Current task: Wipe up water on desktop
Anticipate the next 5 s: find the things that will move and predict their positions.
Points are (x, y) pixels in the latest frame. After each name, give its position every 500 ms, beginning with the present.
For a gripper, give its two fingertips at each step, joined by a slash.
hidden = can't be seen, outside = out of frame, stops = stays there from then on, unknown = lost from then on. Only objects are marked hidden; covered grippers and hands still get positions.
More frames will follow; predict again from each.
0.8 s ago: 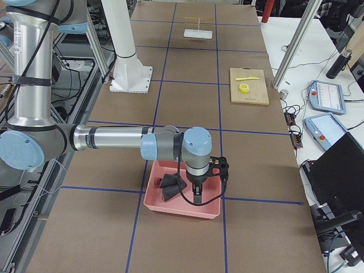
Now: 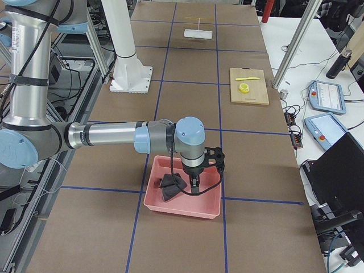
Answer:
robot's right gripper: (194, 172)/(196, 192) (194, 171)/(196, 191) (195, 170)/(196, 191) (195, 170)/(196, 191) (194, 171)/(195, 191) (192, 170)/(193, 190) (190, 170)/(192, 190) (189, 169)/(190, 189) stops

